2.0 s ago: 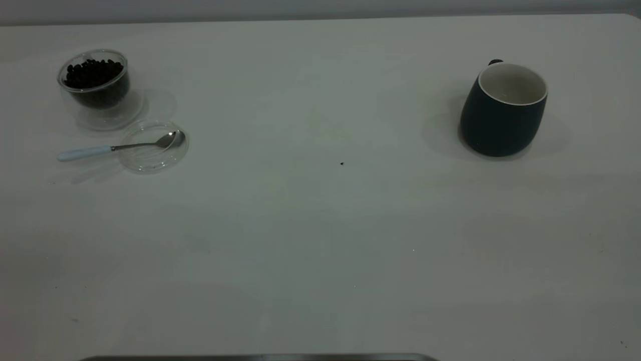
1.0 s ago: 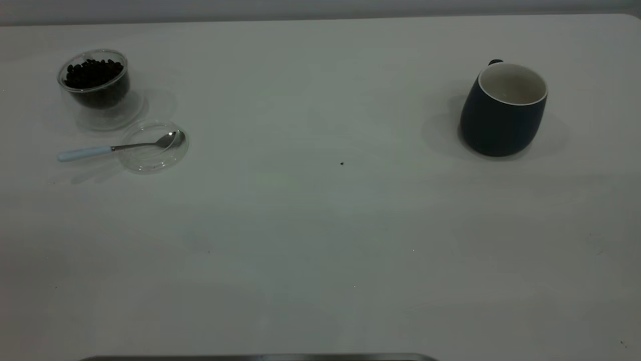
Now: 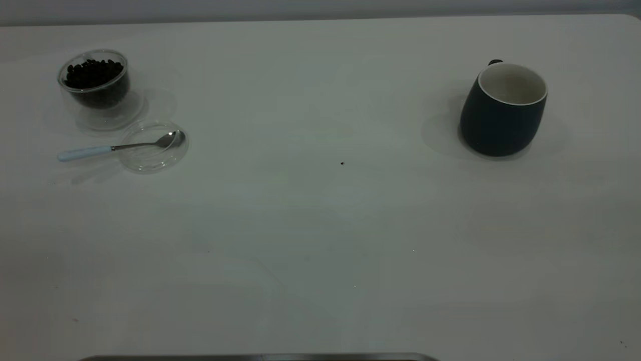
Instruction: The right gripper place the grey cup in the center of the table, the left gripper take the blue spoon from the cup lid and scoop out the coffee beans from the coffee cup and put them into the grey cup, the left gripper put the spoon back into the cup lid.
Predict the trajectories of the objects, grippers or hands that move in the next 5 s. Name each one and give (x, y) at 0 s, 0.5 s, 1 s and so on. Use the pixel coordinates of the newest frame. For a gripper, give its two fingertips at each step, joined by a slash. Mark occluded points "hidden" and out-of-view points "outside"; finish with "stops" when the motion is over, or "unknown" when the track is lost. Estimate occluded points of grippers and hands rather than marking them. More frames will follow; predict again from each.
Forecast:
dark grey cup: (504, 108) (504, 108) (504, 108) (504, 108) (497, 108) (415, 111) (356, 118) (316, 124) stops
robot's right gripper: outside outside outside (601, 92)/(600, 63) (555, 103)/(551, 74) (467, 117)/(460, 88) (362, 126)/(360, 93) (368, 3)/outside outside outside outside

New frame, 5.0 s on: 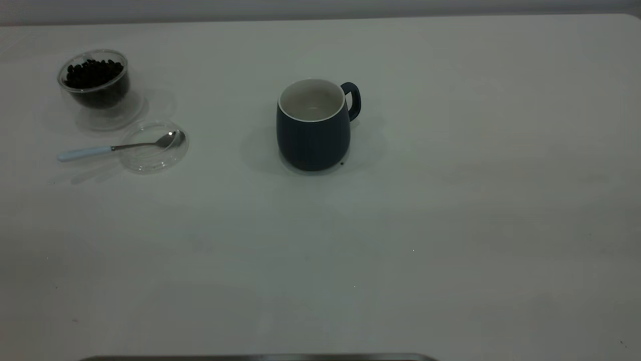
robot's left gripper: outside outside outside outside outside outside (37, 51)/(80, 13) outside outside/(3, 142) (39, 203)/(47, 165) (93, 185)/(103, 150)

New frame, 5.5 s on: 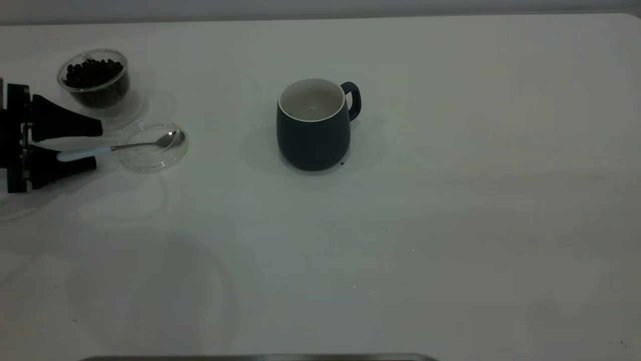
blue-handled spoon: (122, 146) (124, 143) (125, 143) (101, 119) (47, 62) (19, 43) (35, 54) (49, 63) (53, 70) (54, 75) (31, 74)
robot's left gripper: (112, 170)/(118, 137) (114, 159)/(116, 148) (115, 155)/(116, 149) (89, 141)/(91, 134) (8, 45)/(9, 38) outside (27, 49)/(31, 47) (42, 73)/(47, 70) (45, 75)/(48, 69) (46, 80)/(49, 73) (15, 80)/(17, 72)

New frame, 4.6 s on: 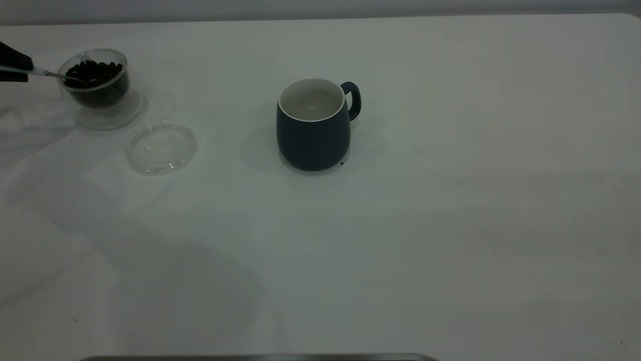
blue-handled spoon: (54, 75) (29, 74) (27, 63) (26, 44) (26, 38) (68, 39) (141, 42) (200, 48) (232, 57) (247, 63) (225, 56)
robot's left gripper: (44, 80)/(47, 73) (13, 80)/(15, 72) (12, 76)/(14, 67) (5, 53)/(4, 44) outside (54, 48)/(54, 40) (134, 48)/(135, 40) (190, 50)/(192, 42) (220, 59)/(223, 53) (237, 62)/(239, 59) (234, 61)/(236, 59)

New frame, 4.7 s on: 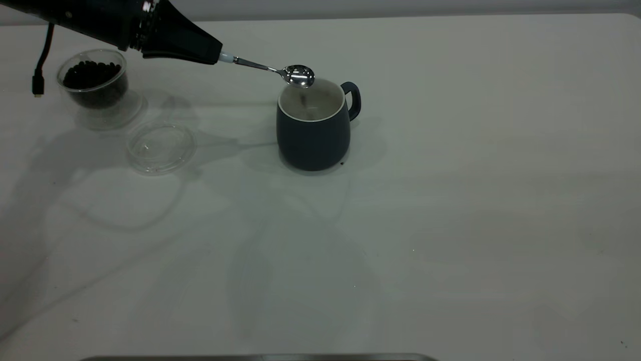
blue-handled spoon: (248, 64) (212, 52) (96, 78) (80, 112) (94, 121) (107, 125) (124, 128) (132, 131) (131, 137) (131, 143) (131, 143)
robot's left gripper: (236, 62)/(238, 61) (208, 56)/(209, 52) (56, 78)/(58, 71) (63, 123)/(64, 116) (87, 125)/(89, 119) (102, 130)/(104, 124) (113, 131)/(116, 125) (123, 132)/(126, 126) (111, 147)/(127, 126) (74, 150)/(97, 137) outside

